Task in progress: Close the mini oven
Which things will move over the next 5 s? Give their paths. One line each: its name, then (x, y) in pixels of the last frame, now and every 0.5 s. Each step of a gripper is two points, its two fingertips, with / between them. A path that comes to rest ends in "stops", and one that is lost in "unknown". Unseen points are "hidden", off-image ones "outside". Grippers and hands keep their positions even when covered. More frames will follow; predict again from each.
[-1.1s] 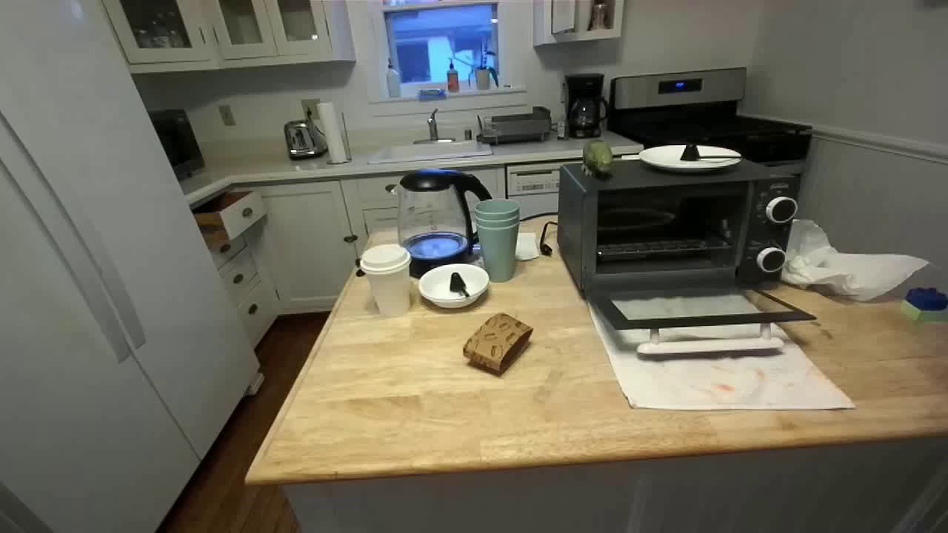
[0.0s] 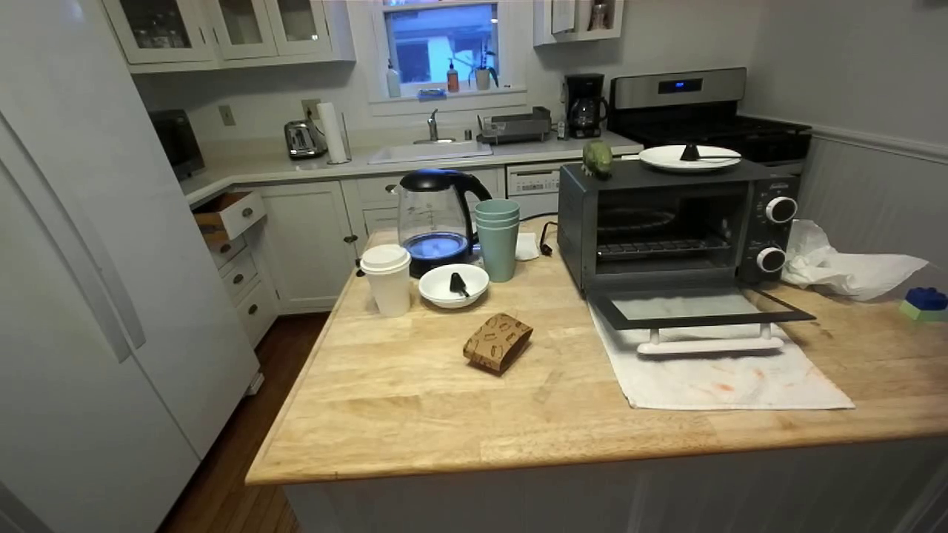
gripper: outside (947, 260)/(904, 249) (905, 295)/(879, 277) (866, 306)/(858, 299) (865, 326)/(864, 325) (862, 328)/(861, 327) (850, 332)/(850, 332) (830, 335)/(830, 335) (818, 321)/(817, 320) (809, 303)/(809, 302) (804, 312)/(804, 311)

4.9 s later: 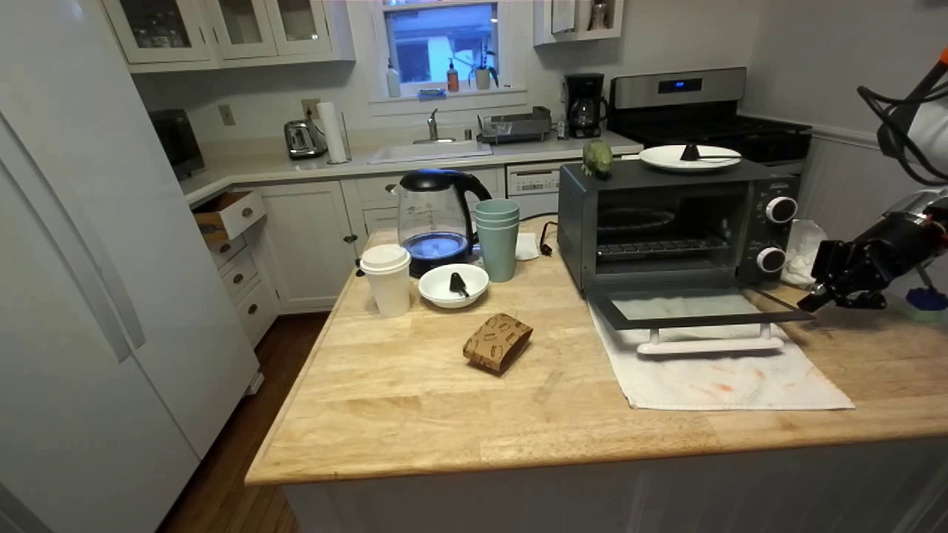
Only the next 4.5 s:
mini oven glass door with white handle: (702, 311) (702, 311) (700, 298) (697, 284) (692, 268) (683, 244) (677, 237) (671, 230) stops
gripper: (805, 309)/(805, 308) (800, 323)/(800, 323) (800, 323)/(800, 322) (802, 303)/(801, 302) (786, 256)/(786, 255) (770, 230)/(770, 230) (762, 223)/(762, 222) (803, 238)/(803, 236) (845, 218)/(838, 194) (857, 175)/(823, 150)

